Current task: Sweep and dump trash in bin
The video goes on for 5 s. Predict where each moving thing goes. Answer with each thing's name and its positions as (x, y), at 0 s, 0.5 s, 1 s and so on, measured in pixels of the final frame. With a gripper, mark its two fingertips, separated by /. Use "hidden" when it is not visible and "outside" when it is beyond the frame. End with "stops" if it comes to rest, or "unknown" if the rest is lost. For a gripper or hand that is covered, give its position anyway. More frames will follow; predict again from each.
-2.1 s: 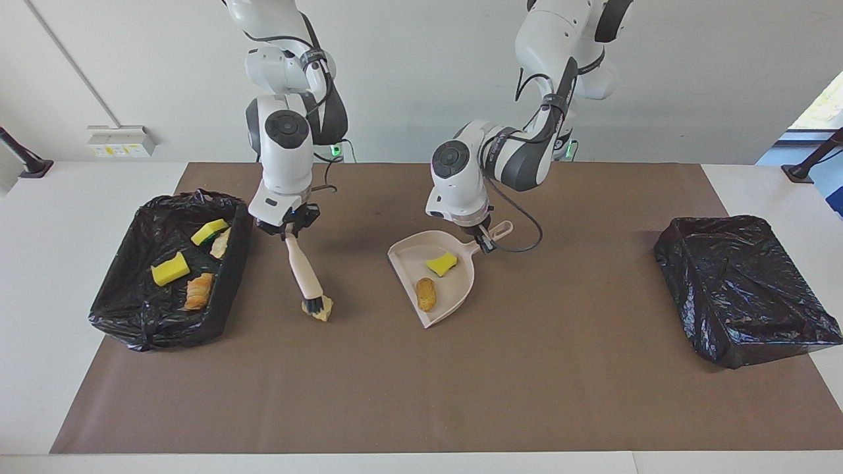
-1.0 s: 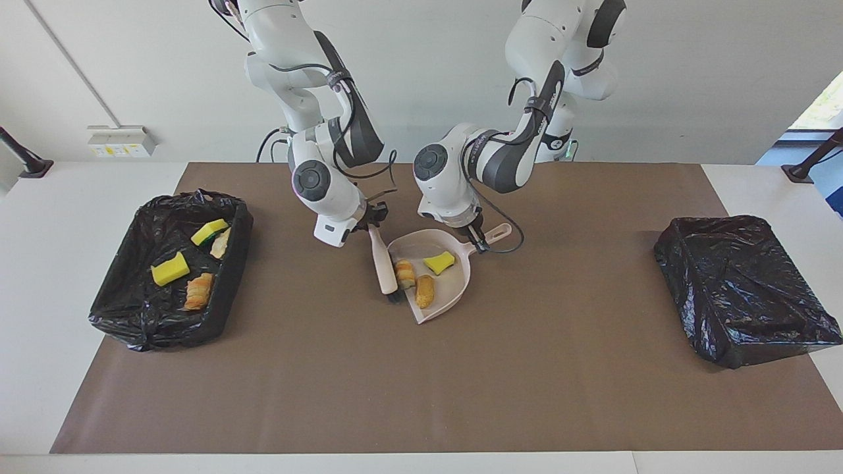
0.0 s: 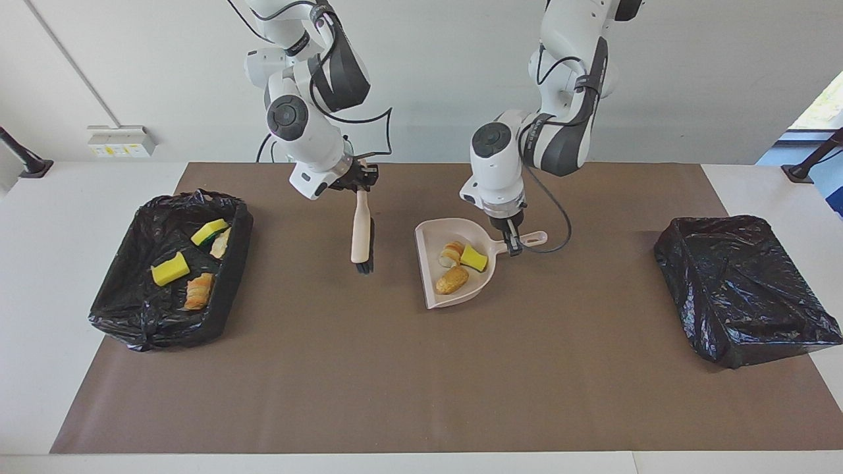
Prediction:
beige hand brush: (362, 232) (390, 199) (409, 199) (425, 202) (438, 204) stops
pink dustpan: (458, 261) (545, 262) (662, 251) (728, 251) (785, 252) (798, 261) (808, 249) (810, 227) (803, 227) (784, 242) (795, 237)
small striped croissant: (450, 254) (535, 254) (647, 245) (715, 243) (767, 244) (746, 259) (708, 256) (702, 254) stops
golden brown nugget: (452, 280) (549, 283) (671, 273) (737, 271) (789, 272) (774, 285) (727, 287) (719, 285) stops
yellow sponge piece: (474, 258) (562, 255) (677, 246) (748, 245) (803, 246) (785, 260) (798, 250) (800, 232) (785, 231) (750, 246) (742, 253)
robot's left gripper: (510, 245)/(513, 255) (601, 237)/(609, 246) (719, 227)/(730, 237) (827, 216)/(839, 226) outside outside outside outside outside outside outside
robot's right gripper: (359, 191)/(368, 189) (383, 160)/(393, 159) (403, 162)/(412, 162) (424, 175)/(433, 175) (432, 175)/(440, 174) (430, 175)/(438, 175) (429, 177)/(441, 176) (421, 183)/(452, 181) (382, 222)/(417, 221) (344, 234)/(384, 235) (258, 219)/(304, 222)

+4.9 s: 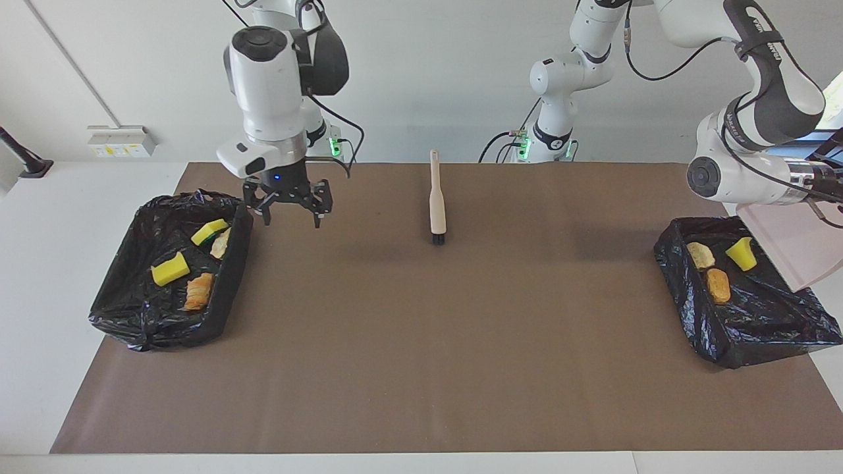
pink dustpan: (798, 237) (772, 235) (658, 260) (565, 280) (492, 292) (451, 313) (444, 329) stops
robot's left gripper: outside outside (715, 213)/(727, 222) (591, 228)/(604, 234) (497, 239)/(509, 242) (446, 262)/(458, 263) (437, 273)/(451, 274) (456, 271)/(494, 268) (526, 220)/(568, 219) (600, 165)/(647, 169) (645, 143)/(695, 147)
robot's right gripper: (273, 223)/(318, 225) (180, 170)/(230, 175) (169, 159)/(216, 163) (182, 158)/(228, 160) (181, 160)/(228, 162) (183, 160)/(230, 162) (184, 160)/(231, 162) (184, 160)/(231, 162) (189, 161)/(236, 161) (180, 160)/(227, 162) (181, 160)/(228, 162)

